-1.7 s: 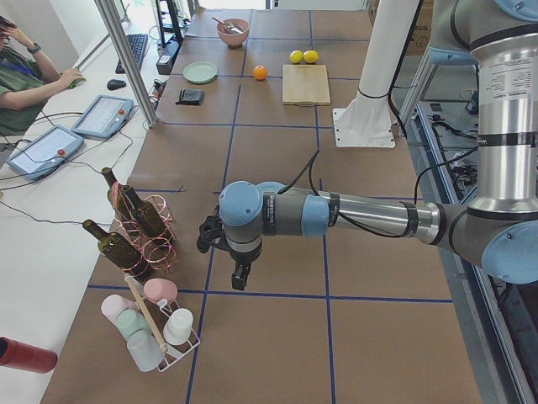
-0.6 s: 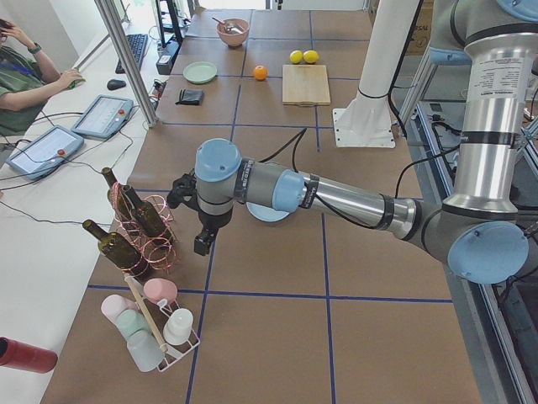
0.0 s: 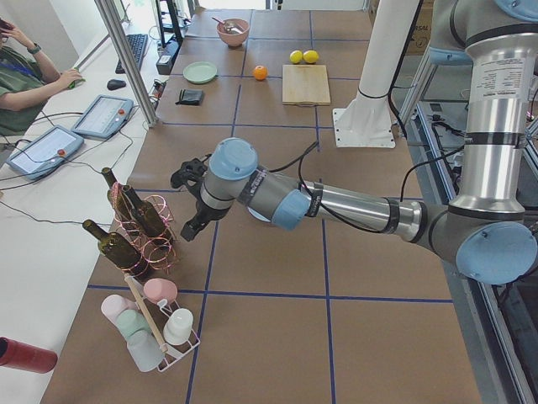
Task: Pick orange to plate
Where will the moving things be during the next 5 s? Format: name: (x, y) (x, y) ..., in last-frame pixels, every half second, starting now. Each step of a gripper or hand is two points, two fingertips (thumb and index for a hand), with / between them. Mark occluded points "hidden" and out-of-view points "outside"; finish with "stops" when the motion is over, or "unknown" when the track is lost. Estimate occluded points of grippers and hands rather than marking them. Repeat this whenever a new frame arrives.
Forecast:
light blue plate: (269, 202) (269, 202) (269, 202) (269, 202) (269, 199) (268, 195) (261, 172) (253, 144) (253, 132) (253, 121) (253, 121)
robot's left gripper: (192, 237)/(216, 216) (226, 232)/(240, 211) (250, 227)/(256, 206) (264, 229)/(266, 212) (266, 227)/(267, 216) (266, 215)/(266, 214) (266, 194)/(266, 194) (250, 158)/(250, 158) (249, 137)/(249, 136) (251, 135)/(251, 133) (245, 140)/(248, 126)

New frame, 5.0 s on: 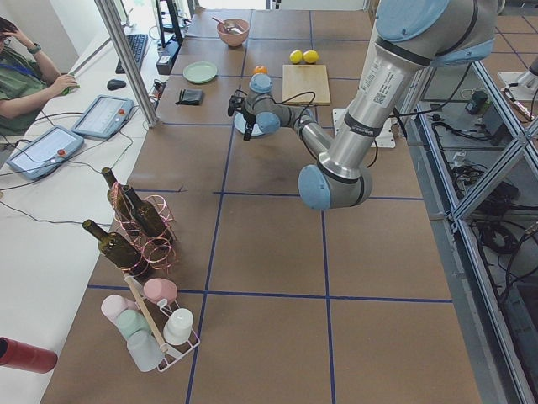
orange: (260, 72) (260, 72) (260, 72) (260, 72) (260, 72) (260, 72) (260, 72) (260, 72) (258, 78) (256, 88) (253, 98)
long stick with green handle: (93, 53) (94, 52) (95, 52) (95, 51) (95, 51) (95, 51) (97, 49) stops
hand on the right: (71, 76)/(79, 86) (73, 74)/(80, 85) (74, 73)/(82, 83) (75, 72)/(82, 83) (75, 72)/(82, 83) (75, 72)/(82, 83) (77, 70)/(84, 79) (81, 66)/(89, 74) (83, 63)/(89, 72) (82, 64)/(87, 73) (80, 65)/(84, 74)
robot's left gripper: (245, 140)/(249, 126) (232, 158)/(239, 139) (223, 222)/(232, 199) (234, 286)/(245, 257) (246, 295)/(255, 265) (246, 294)/(255, 264) (245, 294)/(255, 264) (244, 293)/(254, 264) (243, 292)/(252, 262) stops
robot's right gripper: (275, 16)/(272, 9) (269, 14)/(265, 7) (261, 18)/(257, 13) (255, 30)/(251, 25) (257, 46)/(252, 39) (261, 67)/(256, 59) (258, 76)/(254, 67) (260, 81)/(256, 71) (261, 83)/(257, 73) (259, 85)/(255, 77) (255, 100)/(253, 91)

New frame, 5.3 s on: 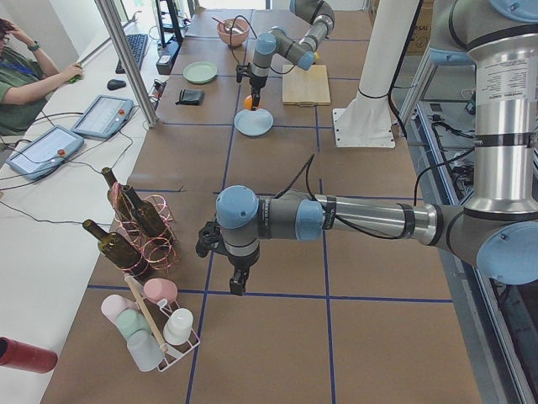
orange: (251, 103) (254, 116) stops
hand on the right: (80, 65)/(83, 74) (77, 66)/(80, 76) (74, 67)/(76, 76) (72, 67)/(72, 76) stops
robot's left gripper: (241, 289)/(251, 260) (242, 290)/(252, 260) (242, 289)/(251, 260) (241, 289)/(251, 259) (246, 293)/(255, 263) (247, 292)/(256, 262) (249, 293)/(258, 262) (251, 293)/(260, 263) stops
robot's right gripper: (253, 113)/(252, 103) (255, 127)/(255, 116) (254, 128)/(254, 117) (253, 128)/(253, 114) (238, 105)/(237, 93) (230, 59)/(226, 50) (240, 25)/(234, 17) (261, 14)/(255, 6) (271, 15)/(268, 7) stops

